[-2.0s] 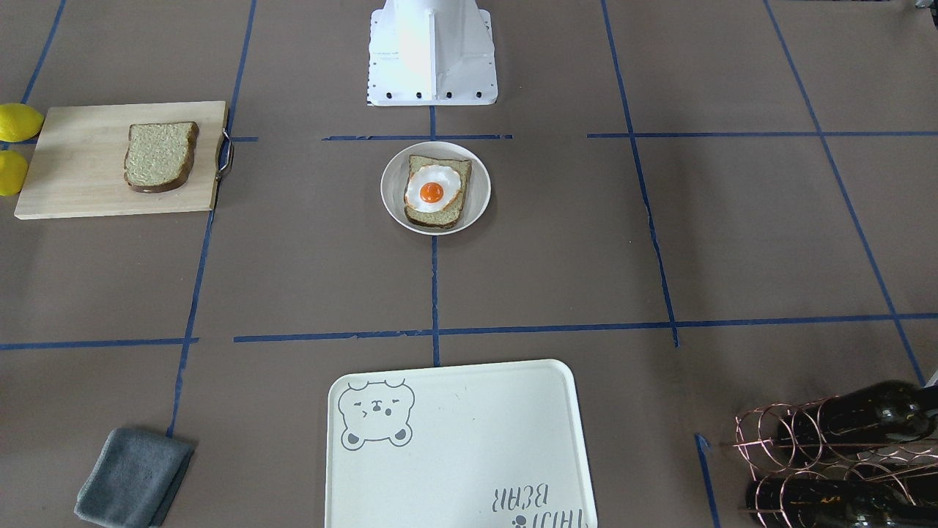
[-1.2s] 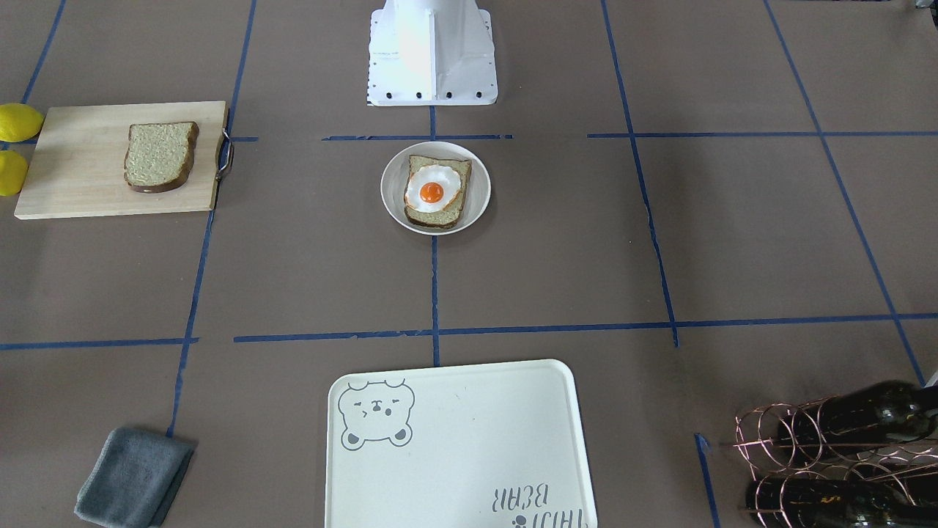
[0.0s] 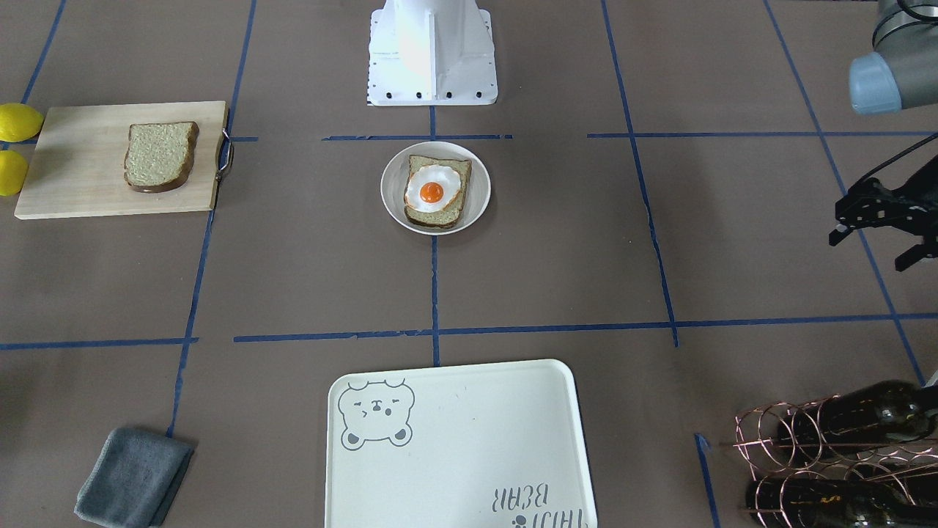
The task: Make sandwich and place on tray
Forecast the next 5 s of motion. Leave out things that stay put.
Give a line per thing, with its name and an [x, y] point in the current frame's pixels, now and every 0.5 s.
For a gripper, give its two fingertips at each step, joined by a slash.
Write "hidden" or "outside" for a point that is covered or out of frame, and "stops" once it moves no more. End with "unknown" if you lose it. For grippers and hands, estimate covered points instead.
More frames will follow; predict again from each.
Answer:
plain bread slice: [161, 155] [161, 155] [161, 155] [161, 155] [161, 155] [167, 153] [174, 150] [221, 156] [273, 164] [354, 166] [425, 173]
robot's left gripper: [892, 266]/[831, 242] [795, 244]/[740, 225] [746, 239]/[692, 221] [739, 239]/[685, 221] [739, 239]/[686, 222] [739, 240]/[686, 222] [738, 241]/[685, 223] [738, 242]/[685, 224] [734, 244]/[681, 226] [679, 236]/[629, 219] [637, 228]/[588, 212]
robot's right gripper: outside [89, 175]/[40, 177] [146, 158]/[101, 161] [149, 160]/[107, 162] [148, 160]/[119, 162] [140, 161]/[137, 161] [148, 155]/[144, 155] [157, 139]/[155, 140] [225, 162]/[223, 163] [336, 176]/[333, 177] [407, 178]/[404, 179]

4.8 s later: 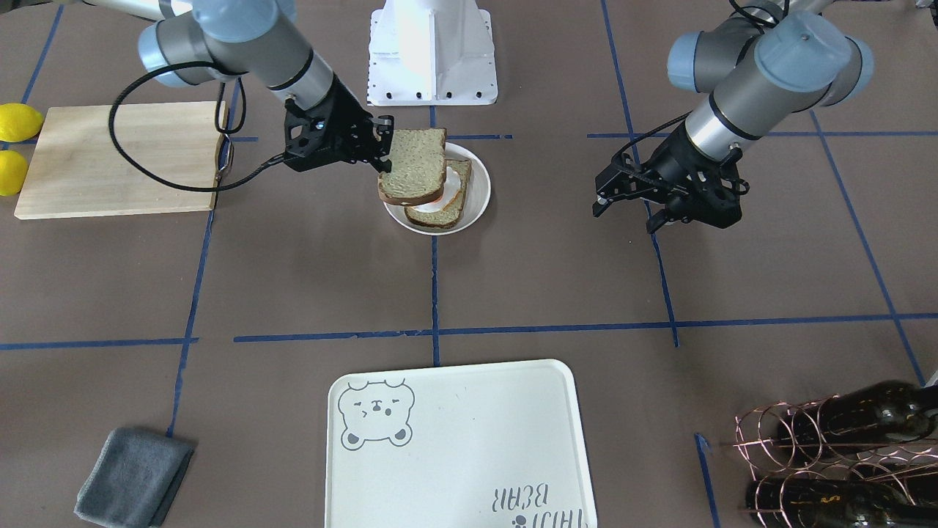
plain bread slice: [413, 166] [438, 182] [440, 183] [438, 183] [436, 182] [433, 182] [427, 181] [425, 192] [432, 237] [437, 331] [445, 379]
shallow white bowl: [435, 188] [435, 188] [435, 188] [435, 188] [435, 188] [435, 188] [431, 187] [431, 198] [439, 241] [444, 329] [450, 372]
bread slice with fried egg: [435, 191] [435, 191] [435, 191] [435, 191] [435, 191] [435, 191] [432, 191] [432, 202] [440, 244] [444, 327] [449, 372]
robot's left gripper: [645, 230]/[596, 214] [633, 227]/[584, 211] [584, 216]/[537, 202] [526, 200]/[487, 189] [497, 195]/[481, 190] [493, 199]/[477, 194] [486, 194]/[477, 192] [478, 192]/[476, 191] [489, 223]/[486, 223] [487, 289]/[485, 290] [494, 360]/[493, 362]
robot's right gripper: [388, 171]/[386, 172] [413, 186]/[411, 186] [422, 191]/[400, 195] [412, 201]/[363, 208] [385, 211]/[333, 218] [366, 221]/[314, 226] [359, 224]/[307, 229] [319, 238]/[266, 241] [244, 264]/[181, 269] [111, 278]/[35, 293] [2, 271]/outside

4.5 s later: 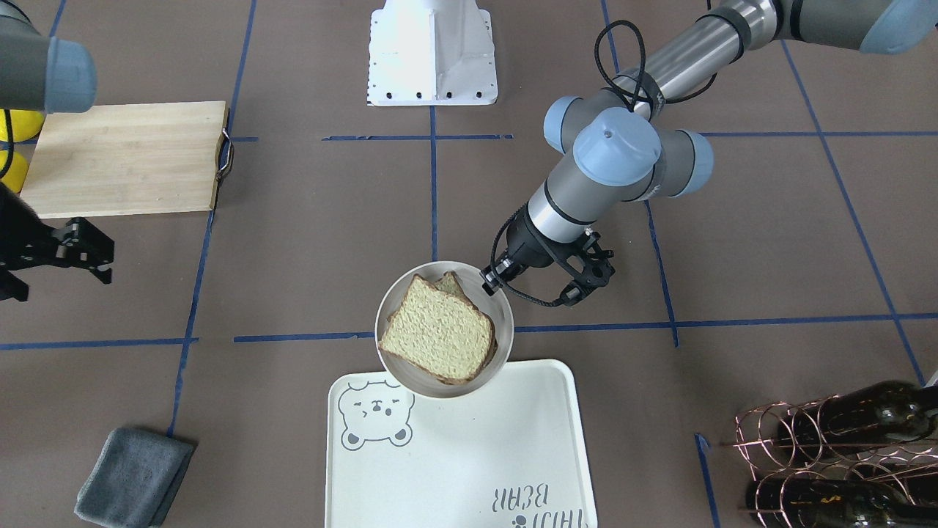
plain bread slice: [437, 331] [445, 379] [454, 426] [461, 469] [456, 464] [450, 459] stops
shallow white bowl: [444, 329] [450, 372] [456, 416] [461, 456] [457, 454] [452, 452] stops
bread slice with fried egg: [444, 327] [449, 372] [453, 416] [457, 456] [453, 453] [449, 450] stops
robot's left gripper: [487, 289]/[485, 290] [494, 360]/[493, 362] [500, 408]/[499, 410] [479, 401]/[479, 403] [496, 369]/[476, 391] [568, 327]/[534, 355] [682, 285]/[633, 299] [880, 279]/[813, 277] outside outside outside
robot's right gripper: [111, 278]/[35, 293] [2, 271]/outside outside outside outside outside outside outside outside outside outside

